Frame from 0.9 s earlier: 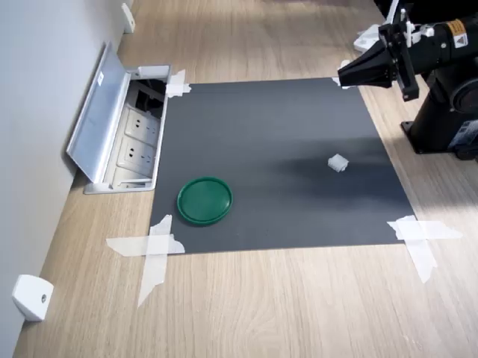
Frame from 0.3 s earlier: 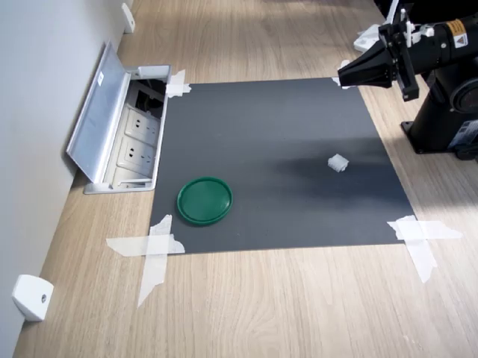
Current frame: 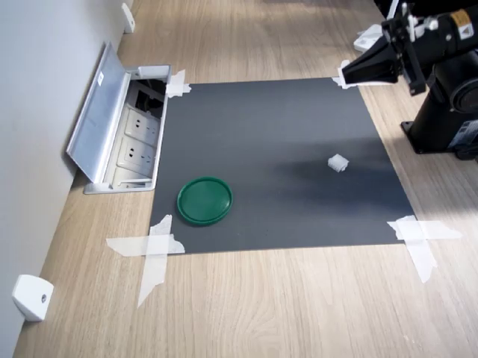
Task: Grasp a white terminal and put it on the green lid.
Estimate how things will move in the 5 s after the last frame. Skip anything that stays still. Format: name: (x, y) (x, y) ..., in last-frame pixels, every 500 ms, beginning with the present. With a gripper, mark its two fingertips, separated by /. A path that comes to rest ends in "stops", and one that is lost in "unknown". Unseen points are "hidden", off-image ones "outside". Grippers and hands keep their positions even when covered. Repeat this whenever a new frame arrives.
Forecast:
gripper: (345, 79)/(345, 79) (338, 57)/(338, 57) (352, 94)/(352, 94) (373, 113)/(347, 112) (371, 123)/(332, 129) (360, 146)/(330, 157) (352, 152)/(323, 165) (350, 156)/(322, 168) (353, 154)/(326, 168) (345, 158)/(332, 164) (346, 158)/(333, 163)

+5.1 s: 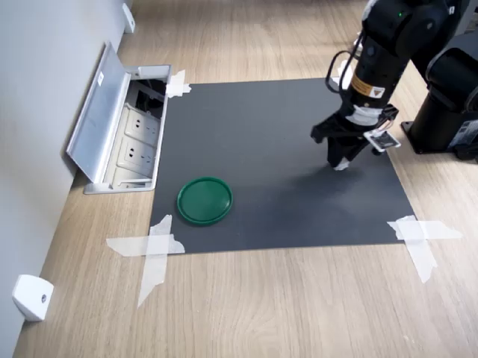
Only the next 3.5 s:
white terminal block: (340, 162) (270, 154) (199, 177) (198, 194) (201, 204) stops
gripper: (345, 158)/(332, 162) (281, 156)/(264, 148) (208, 180)/(194, 170) (208, 195)/(193, 187) (214, 199)/(186, 184) (220, 139)/(199, 119) outside outside

